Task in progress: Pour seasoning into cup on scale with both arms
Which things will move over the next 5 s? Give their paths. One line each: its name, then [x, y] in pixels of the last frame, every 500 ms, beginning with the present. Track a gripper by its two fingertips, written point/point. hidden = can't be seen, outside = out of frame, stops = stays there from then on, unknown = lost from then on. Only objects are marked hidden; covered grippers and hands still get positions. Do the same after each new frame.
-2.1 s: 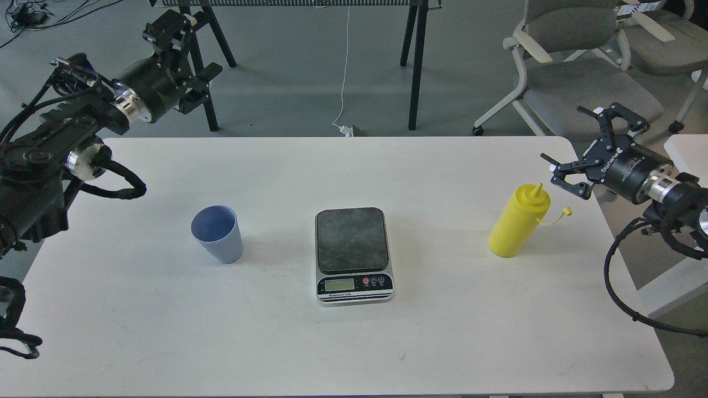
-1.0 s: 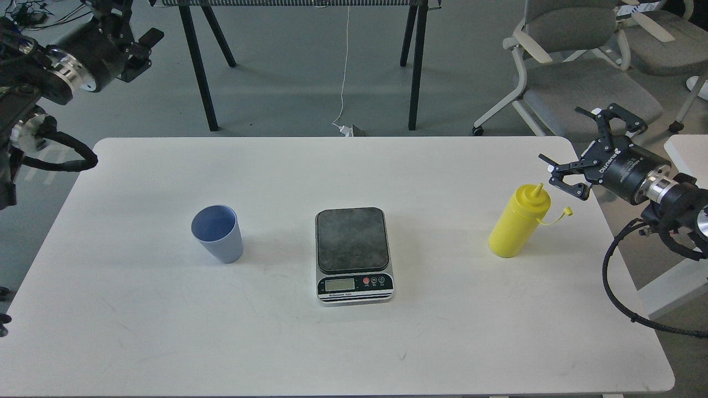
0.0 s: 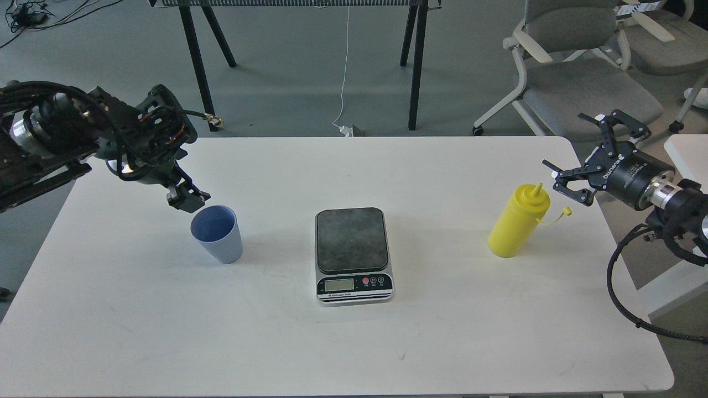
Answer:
blue ribbed cup: [218, 234] [218, 234] [219, 235] [218, 237] [219, 237] [220, 235] [243, 215] [327, 185] [371, 215] [352, 223] [340, 226]
robot's left gripper: [206, 201]/[187, 160] [212, 225]/[194, 186] [232, 233]/[215, 195] [220, 233]/[203, 200] [212, 236]/[196, 207] [210, 230]/[204, 220] [212, 220]/[212, 218] [330, 167]/[330, 164] [373, 205]/[372, 202] [347, 211]/[346, 208] [341, 216]/[340, 212]
robot's right gripper: [582, 116]/[548, 158] [579, 118]/[545, 159] [581, 122]/[548, 163] [582, 124]/[549, 165] [582, 128]/[549, 168] [584, 130]/[550, 170] [587, 138]/[554, 178] [587, 141]/[553, 180] [593, 146]/[560, 185] stops

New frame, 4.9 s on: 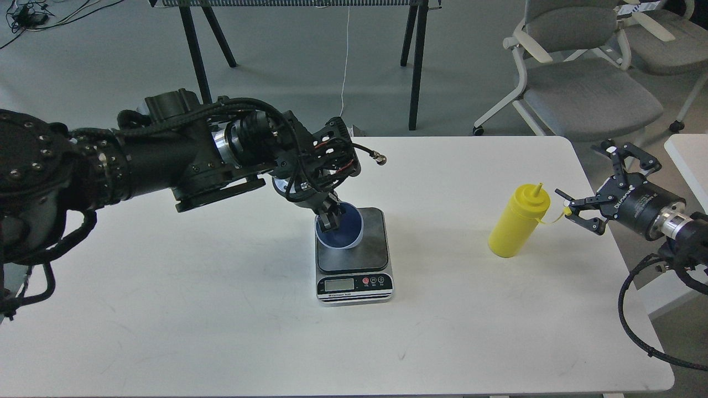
blue ribbed cup: [340, 226] [347, 225] [352, 218] [346, 216] [349, 217] stops
robot's left gripper: [341, 215]/[340, 211] [345, 220]/[342, 208] [358, 227]/[346, 190] [379, 181]/[355, 146] outside [183, 5]/[171, 42] [174, 18]/[162, 54] [175, 32]/[162, 67] [166, 45]/[153, 80] [169, 53]/[157, 87] [168, 61]/[155, 95]
robot's right gripper: [594, 148]/[561, 187] [595, 148]/[561, 187] [594, 150]/[560, 189] [594, 148]/[560, 187] [699, 54]/[644, 105] [686, 198]/[633, 217] [592, 231]/[551, 250] [583, 230]/[542, 247] [564, 227]/[524, 244] [543, 217]/[505, 233] [525, 212]/[488, 227]

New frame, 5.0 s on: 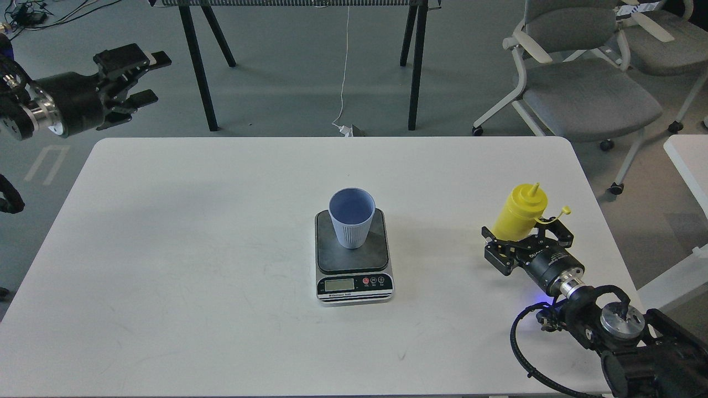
yellow squeeze bottle: [517, 219] [518, 195] [609, 29] [528, 11] [431, 70] [378, 112] [370, 130] [378, 117] [378, 77] hidden [654, 102]
robot's left gripper: [168, 61]/[155, 94] [168, 66]/[156, 99] [164, 54]/[155, 91] [160, 52]/[153, 89] [156, 50]/[150, 88] [163, 55]/[157, 93] [169, 60]/[163, 97] [169, 61]/[164, 98] [168, 59]/[162, 97] [167, 61]/[161, 98] [166, 68]/[160, 105]
robot's right gripper: [526, 213]/[489, 228] [493, 212]/[491, 212] [606, 6]/[605, 7] outside [398, 77]/[399, 77] [372, 103]/[373, 103] [364, 126]/[365, 127] [373, 126]/[375, 126] [377, 59]/[378, 60] outside [650, 62]/[648, 63]

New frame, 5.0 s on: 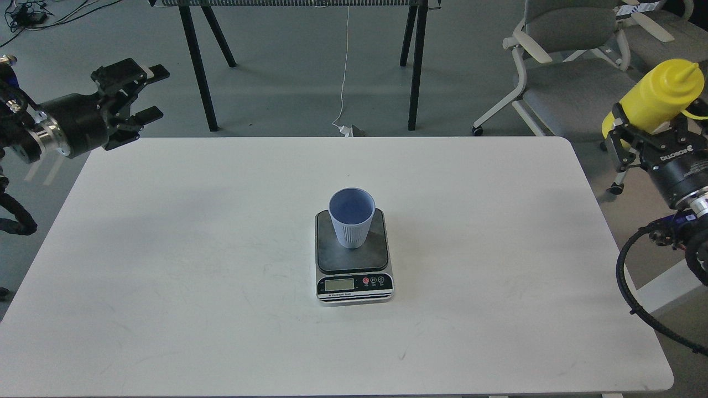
yellow squeeze bottle: [654, 102] [574, 194] [544, 215] [543, 217] [543, 217] [541, 217] [539, 222] [535, 225] [528, 230] stops
robot's left gripper: [166, 72]/[161, 109] [169, 88]/[163, 124] [168, 92]/[162, 127] [161, 89]/[155, 125] [167, 88]/[161, 124] [169, 92]/[163, 127] [170, 93]/[164, 128] [166, 92]/[160, 128] [171, 104]/[164, 139] stops
robot's right gripper: [642, 82]/[641, 83] [563, 188]/[561, 188] [534, 210]/[531, 210] [535, 209]/[528, 211] [542, 210]/[524, 214] [555, 208]/[513, 220] [554, 209]/[513, 221] [552, 214]/[511, 227] [545, 229]/[504, 243] [572, 247]/[530, 260] [614, 278]/[567, 296]

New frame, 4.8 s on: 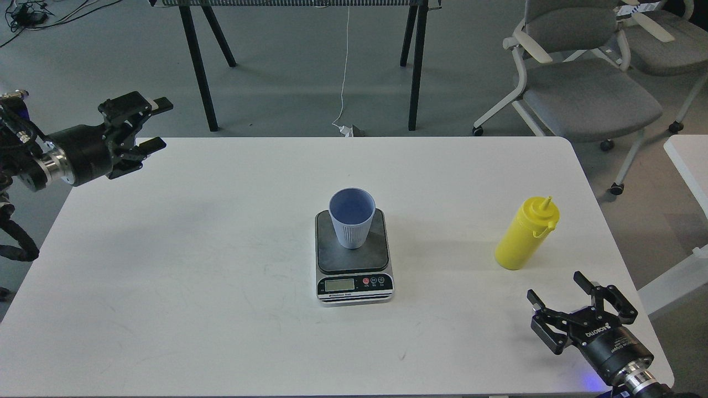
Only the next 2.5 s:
robot's left gripper: [171, 107]/[164, 141] [171, 107]/[165, 142] [163, 98]/[158, 134] [163, 91]/[161, 129] [181, 104]/[179, 141] unknown
robot's right gripper: [577, 273]/[534, 289] outside/[657, 256] outside/[696, 123] [649, 52]/[590, 99] [539, 63]/[498, 109] unknown

